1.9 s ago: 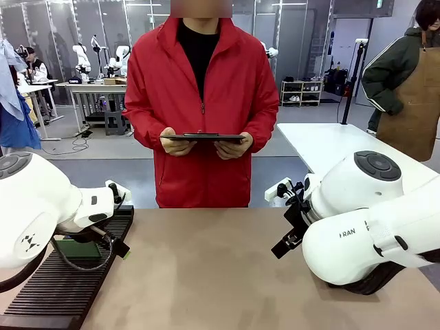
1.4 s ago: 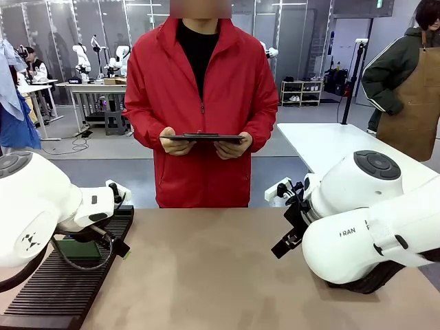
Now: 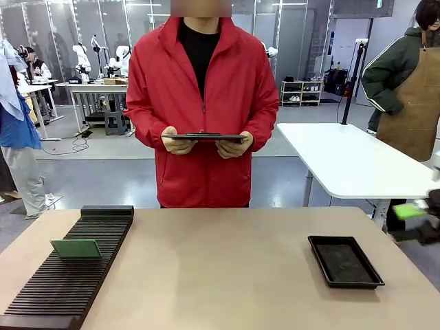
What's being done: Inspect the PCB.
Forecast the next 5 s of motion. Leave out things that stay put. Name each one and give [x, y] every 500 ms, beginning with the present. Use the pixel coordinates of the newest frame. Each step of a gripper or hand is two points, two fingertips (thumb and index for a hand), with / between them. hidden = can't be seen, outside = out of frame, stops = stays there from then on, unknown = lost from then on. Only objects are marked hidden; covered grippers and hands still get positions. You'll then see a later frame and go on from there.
robot's left gripper: outside/[8, 229] outside outside outside outside outside outside [14, 227]/[8, 204] [18, 232]/[16, 206] [43, 248]/[48, 219] [48, 255]/[59, 225]
robot's right gripper: [385, 234]/[387, 211] outside outside stops

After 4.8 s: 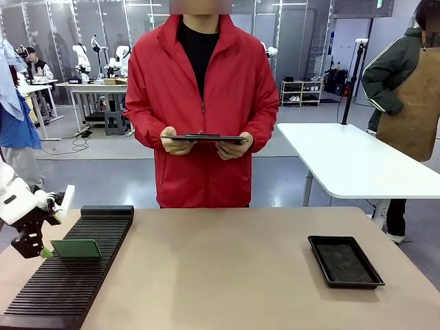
green circuit board: [76, 249] [76, 249] [76, 249] [76, 249] [76, 248] [75, 237] [73, 220] [76, 215] [82, 219] [124, 211] [156, 200]
robot's left gripper: [48, 254]/[57, 224] [49, 252]/[61, 224] [55, 255]/[65, 231] [57, 258]/[65, 240] [60, 252]/[62, 248] [60, 250]/[60, 249] [52, 220]/[52, 219] [70, 233]/[70, 233] [70, 234]/[70, 234] [117, 231]/[117, 231] [162, 209]/[162, 209]

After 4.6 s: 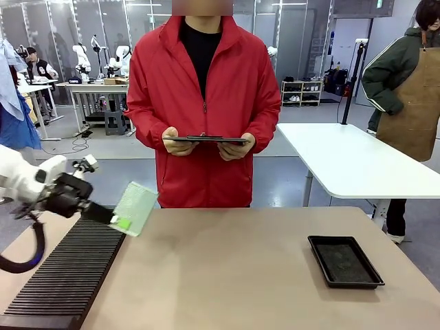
green circuit board: [134, 209] [161, 198] [146, 194] [145, 190] [144, 184] stops
black clipboard: [206, 140] [206, 138] [206, 139] [206, 140] [207, 140] [208, 140] [212, 140] [217, 137] [222, 132] [232, 132] [234, 129]
hand on the left: [175, 135]/[199, 143] [176, 134]/[199, 142] [176, 134]/[199, 142] [176, 135]/[199, 143] [177, 135]/[200, 143] [177, 135]/[200, 143] [178, 135]/[201, 143] [173, 138]/[194, 149] [152, 154]/[168, 168] [146, 169]/[159, 183] [144, 169]/[151, 178]
hand on the right: [243, 136]/[218, 144] [243, 135]/[218, 143] [243, 135]/[218, 143] [243, 136]/[218, 144] [243, 136]/[219, 144] [243, 136]/[219, 144] [240, 136]/[222, 144] [240, 134]/[227, 142] [245, 130]/[232, 139] [252, 129]/[243, 138] [252, 125]/[237, 135]
robot's left gripper: [132, 225]/[132, 225] [163, 210]/[163, 210] [150, 204]/[150, 205] [146, 199]/[146, 200] [145, 192]/[145, 193] stops

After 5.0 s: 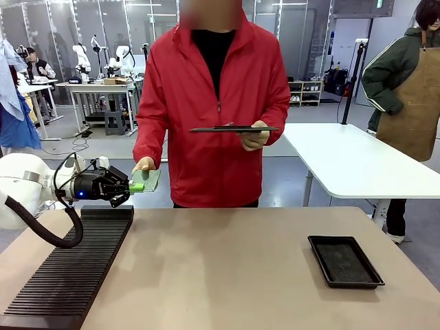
green circuit board: [144, 181] [144, 181] [144, 181] [144, 181] [147, 176] [154, 156] [161, 136] [185, 112] [205, 100] [209, 103] [210, 106]
black clipboard: [234, 129] [227, 130] [221, 131] [215, 133] [211, 138] [217, 140] [222, 143] [220, 142] [217, 139] stops
hand on the left: [144, 169]/[151, 178] [145, 171]/[151, 178] [146, 172]/[152, 178] [147, 173]/[153, 178] [149, 169]/[155, 174] [157, 149]/[161, 156] [164, 130]/[166, 138] [177, 106]/[179, 115] [190, 96]/[192, 104] [195, 99]/[197, 107] [198, 96]/[200, 105]
hand on the right: [252, 125]/[237, 135] [247, 126]/[232, 135] [241, 127]/[226, 136] [236, 128]/[223, 138] [237, 132]/[226, 141] [241, 134]/[231, 144] [245, 135]/[235, 147] [244, 136]/[234, 146] [242, 135]/[231, 144] stops
robot's left gripper: [145, 189]/[145, 190] [145, 189]/[145, 190] [145, 189]/[145, 190] [145, 189]/[145, 190] [142, 180]/[144, 198] [141, 179]/[143, 199] stops

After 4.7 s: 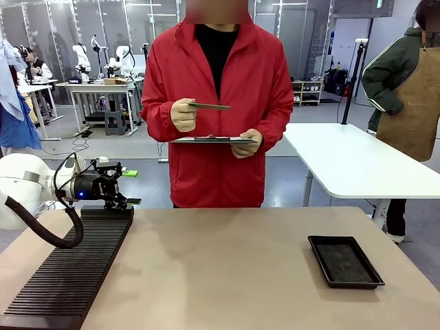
green circuit board: [208, 106] [211, 107] [214, 108] [217, 103] [219, 100] [223, 106] [236, 99] [247, 101] [254, 118] [261, 135] [266, 150]
black clipboard: [214, 140] [214, 141] [214, 142] [214, 141] [215, 141] [218, 143] [224, 145] [230, 147] [235, 149] [239, 151] [240, 155]
hand on the left: [195, 100]/[197, 109] [201, 92]/[202, 102] [207, 85]/[208, 96] [202, 94]/[206, 96] [200, 100]/[206, 96] [205, 103]/[213, 100] [219, 96]/[225, 98] [232, 98]/[235, 106] [243, 112]/[242, 123] [253, 127]/[250, 140] [260, 140]/[255, 154]
hand on the right: [241, 135]/[230, 144] [241, 136]/[230, 146] [241, 136]/[231, 148] [241, 136]/[231, 147] [242, 135]/[232, 146] [244, 137]/[234, 148] [249, 139]/[240, 151] [254, 137]/[243, 153] [257, 134]/[245, 155] [260, 131]/[246, 156] [264, 136]/[248, 161]
robot's left gripper: [139, 177]/[141, 201] [139, 177]/[141, 201] [134, 177]/[136, 201] [47, 184]/[55, 214] outside outside stops

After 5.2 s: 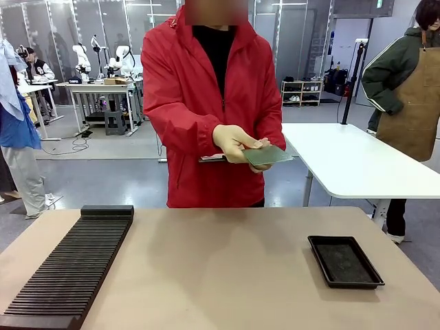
green circuit board: [267, 155] [273, 154] [277, 153] stops
black clipboard: [240, 157] [247, 157] [251, 157] stops
hand on the left: [261, 144]/[256, 159] [268, 146]/[265, 161] [271, 147]/[272, 159] [272, 149]/[272, 161] [272, 150]/[271, 163] [274, 147]/[274, 160] [274, 149]/[274, 162] [274, 150]/[273, 163] stops
hand on the right: [265, 141]/[249, 164] [272, 144]/[257, 164] [276, 145]/[261, 166] stops
robot's right gripper: outside outside [391, 230]/[399, 192] [354, 204]/[356, 160] [348, 202]/[349, 158] [349, 203]/[350, 157] [322, 183]/[323, 135] [301, 179]/[297, 134] [286, 174]/[285, 133] [279, 171]/[278, 142] [277, 159]/[277, 154]

